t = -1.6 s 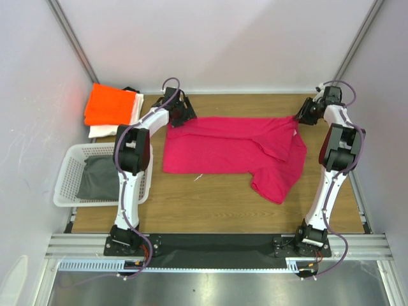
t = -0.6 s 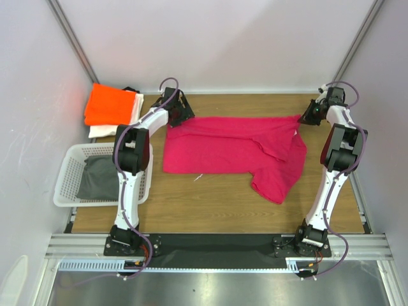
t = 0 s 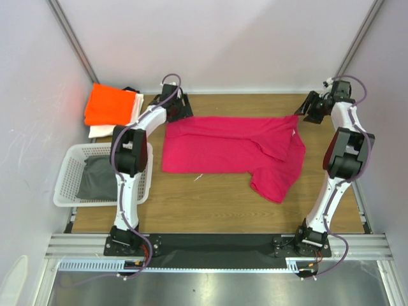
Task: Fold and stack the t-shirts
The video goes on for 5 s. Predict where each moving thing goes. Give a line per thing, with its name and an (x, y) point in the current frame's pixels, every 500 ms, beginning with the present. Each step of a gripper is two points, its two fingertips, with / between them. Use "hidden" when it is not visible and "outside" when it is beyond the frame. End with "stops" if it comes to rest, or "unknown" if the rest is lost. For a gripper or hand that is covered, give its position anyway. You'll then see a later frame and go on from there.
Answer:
robot's left gripper: (178, 120)/(192, 115) (196, 115)/(211, 114) (227, 133)/(241, 135) (221, 141)/(235, 143) (217, 139)/(231, 140) (224, 136)/(237, 139) (241, 144)/(254, 150) (245, 145)/(258, 149) (252, 143)/(266, 147) (254, 145)/(265, 148) (256, 145)/(263, 147)
robot's right gripper: (295, 114)/(304, 119) (281, 139)/(286, 143) (268, 146)/(276, 154) (265, 149)/(270, 157) (267, 150)/(268, 151) (271, 143)/(271, 143) (273, 142)/(276, 145) (285, 146)/(288, 150) stops

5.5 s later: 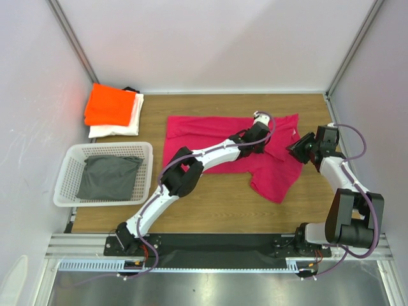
robot's left gripper: (260, 147)/(260, 147) (257, 148)/(257, 148) (259, 148)/(260, 148) (261, 149)/(261, 149) (254, 154)/(254, 154) (255, 154)/(255, 154) (226, 123)/(239, 123) (186, 119)/(197, 116) (178, 128)/(187, 124) (176, 130)/(184, 127) (173, 131)/(182, 129)
robot's right gripper: (287, 148)/(290, 152) (280, 154)/(283, 157) (280, 157)/(286, 163) (283, 162)/(285, 164) (289, 161)/(289, 161) (289, 160)/(292, 162) (291, 127)/(298, 133) (285, 127)/(290, 131) (294, 120)/(298, 123) (293, 114)/(298, 117) (291, 114)/(296, 118)

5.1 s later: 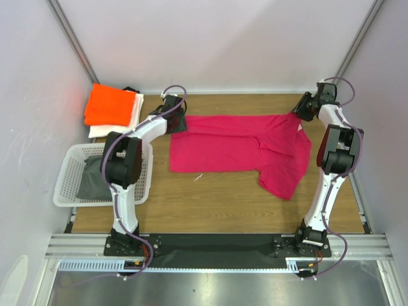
robot's left gripper: (173, 131)/(183, 129) (173, 133)/(182, 132) (172, 135)/(180, 134) (175, 136)/(175, 136) (171, 135)/(171, 135) (171, 135)/(171, 135) (171, 136)/(171, 136) (170, 136)/(170, 136) (169, 136)/(169, 136) (169, 136)/(169, 136) (167, 124)/(177, 124)
robot's right gripper: (291, 113)/(297, 116) (291, 120)/(296, 124) (293, 122)/(298, 126) (293, 126)/(298, 130) (293, 132)/(298, 135) (291, 136)/(296, 140) (289, 137)/(294, 140) (290, 140)/(290, 140) (293, 140)/(293, 140) (295, 139)/(295, 139) (294, 122)/(300, 126)

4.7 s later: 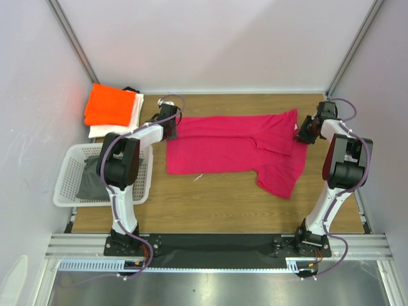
robot's left gripper: (169, 137)/(169, 137) (170, 112)/(181, 111) (174, 118)/(184, 116) (169, 116)/(180, 113) (169, 118)/(180, 115) (169, 119)/(179, 116) (169, 121)/(176, 119) (171, 123)/(175, 122) (170, 122)/(172, 122) (169, 122)/(169, 122) (169, 119)/(170, 119)
robot's right gripper: (294, 139)/(297, 141) (290, 110)/(295, 114) (286, 119)/(290, 122) (292, 107)/(297, 110) (293, 113)/(296, 115) (296, 115)/(296, 115) (299, 117)/(299, 117) stops

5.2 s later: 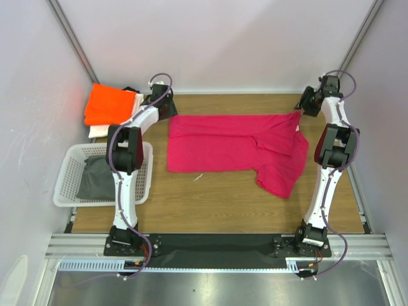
robot's left gripper: (166, 117)/(174, 114) (161, 105)/(176, 101) (161, 156)/(179, 149) (167, 166)/(183, 159) (166, 169)/(179, 163) (171, 166)/(171, 166) (171, 165)/(171, 165) (171, 164)/(171, 164) (170, 164)/(170, 164) (170, 164)/(170, 164) (167, 164)/(167, 164)
robot's right gripper: (295, 109)/(304, 114) (302, 104)/(318, 114) (291, 160)/(304, 175) (290, 165)/(303, 180) (290, 168)/(303, 184) (290, 173)/(302, 187) (286, 183)/(295, 194) (285, 179)/(293, 189) (282, 192)/(285, 195) (276, 199)/(276, 199) (276, 189)/(286, 198)

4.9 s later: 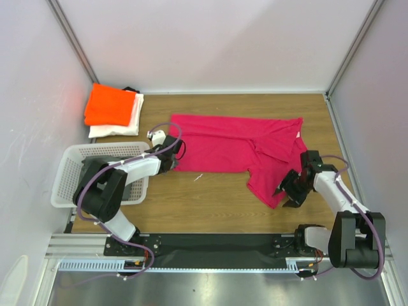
pink t-shirt: (242, 151) (242, 151) (242, 151) (242, 151) (242, 150) (242, 150) (241, 151) (241, 151) (241, 151) (238, 148) (237, 140)
robot's left gripper: (168, 164)/(168, 164) (165, 161)/(165, 161) (164, 163)/(164, 163) (166, 166)/(166, 166) (167, 167)/(167, 167) (167, 167)/(167, 167) (167, 168)/(167, 168) (167, 168)/(167, 168) (166, 169)/(166, 169) (166, 161)/(166, 161) (164, 150)/(164, 150)
robot's right gripper: (274, 195)/(284, 204) (295, 155)/(302, 162) (299, 162)/(304, 167) (304, 160)/(308, 163) (302, 154)/(311, 163) (289, 179)/(297, 189) (286, 183)/(295, 192) (284, 184)/(290, 189) (287, 187)/(287, 187) (290, 160)/(290, 160) (294, 143)/(294, 143)

